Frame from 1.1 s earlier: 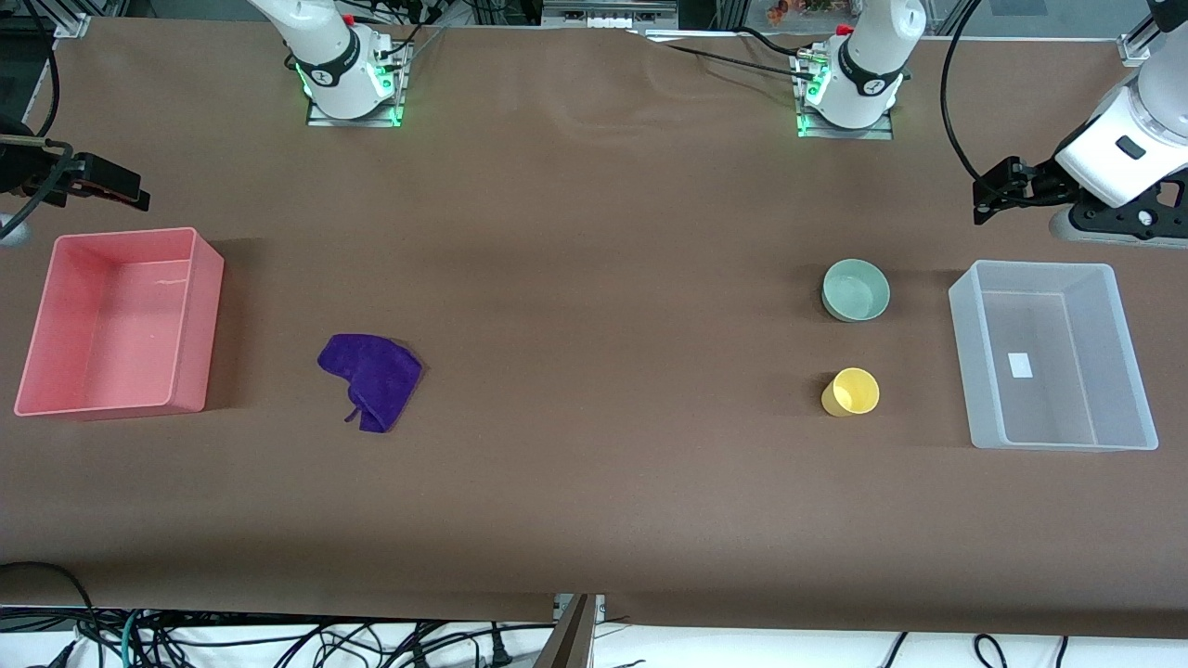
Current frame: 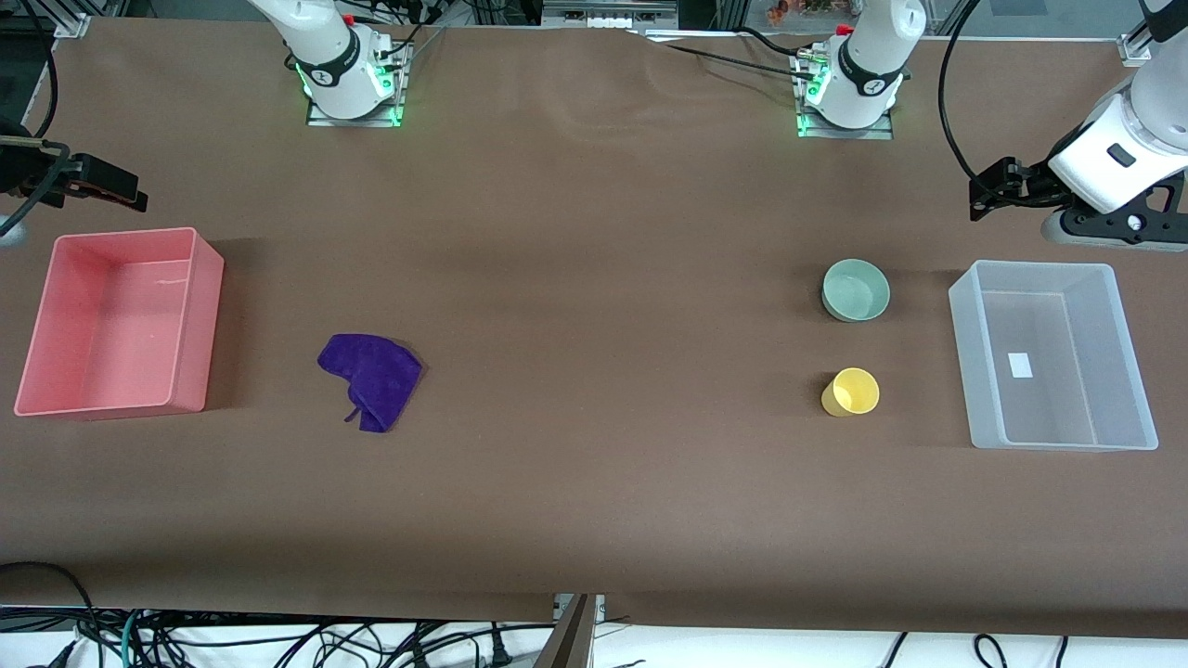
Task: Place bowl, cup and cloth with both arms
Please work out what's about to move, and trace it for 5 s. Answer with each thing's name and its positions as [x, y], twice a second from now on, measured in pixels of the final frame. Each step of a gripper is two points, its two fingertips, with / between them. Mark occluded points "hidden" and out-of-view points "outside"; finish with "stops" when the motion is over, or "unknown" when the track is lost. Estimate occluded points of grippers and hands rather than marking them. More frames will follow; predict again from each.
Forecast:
green bowl: [856, 289] [856, 289] [856, 289] [856, 289] [856, 289] [856, 289] [871, 286] [942, 289] [1051, 320] [1036, 353] [1038, 356]
purple cloth: [373, 379] [373, 379] [373, 379] [373, 379] [373, 379] [373, 379] [373, 379] [362, 374] [307, 350] [114, 276] [124, 272]
robot's left gripper: [975, 214]/[1050, 219] [970, 213]/[1044, 219] [945, 243]/[1013, 255] [905, 264]/[957, 293] [865, 289]/[906, 318] [858, 301]/[878, 320] [875, 316]/[876, 317] [983, 313]/[985, 315] [1077, 347]/[1079, 348] [1065, 372]/[1071, 376] [1060, 362]/[1098, 394]
robot's right gripper: [65, 200]/[140, 204] [61, 200]/[136, 205] [60, 201]/[135, 205] [57, 214]/[133, 218] [154, 308]/[219, 308] [283, 366]/[337, 361] [339, 384]/[387, 379] [361, 384]/[387, 381] [295, 357]/[299, 357] [79, 273]/[83, 272] [104, 273]/[107, 272]

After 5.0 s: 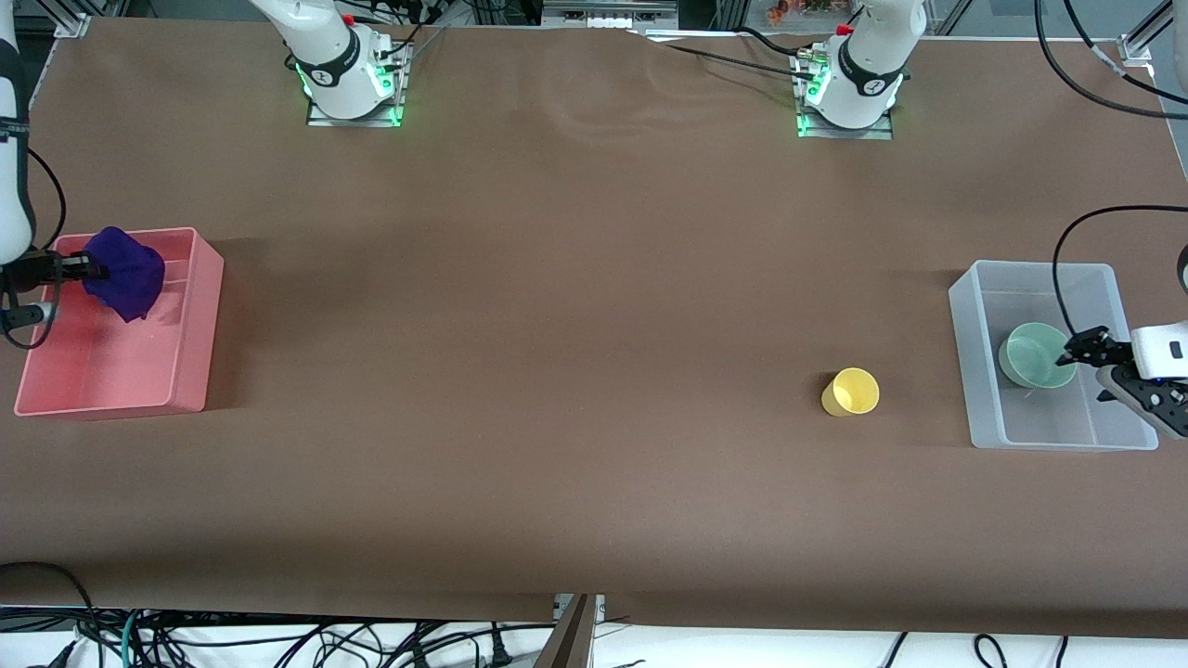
yellow cup: [850, 392] [850, 392] [850, 393] [850, 394] [879, 386] [946, 366] [1013, 345] [1048, 336] stops
purple cloth: [122, 271] [149, 294] stops
robot's left gripper: [1062, 363]/[1099, 393] [955, 383]/[1007, 405] [869, 393]/[914, 408] [857, 396]/[872, 401] [898, 392]/[900, 393] [1091, 346]/[1093, 348] [1098, 345]/[1100, 346] [1069, 344]/[1076, 349] [1061, 320]/[1106, 347] [1039, 255]/[1106, 279] [1020, 238]/[1097, 241]
robot's right gripper: [102, 273]/[106, 272] [54, 289]/[91, 280] [68, 289]/[136, 283] [41, 252]/[118, 245] [21, 227]/[100, 224] [25, 223]/[103, 223] [32, 228]/[109, 228] stops

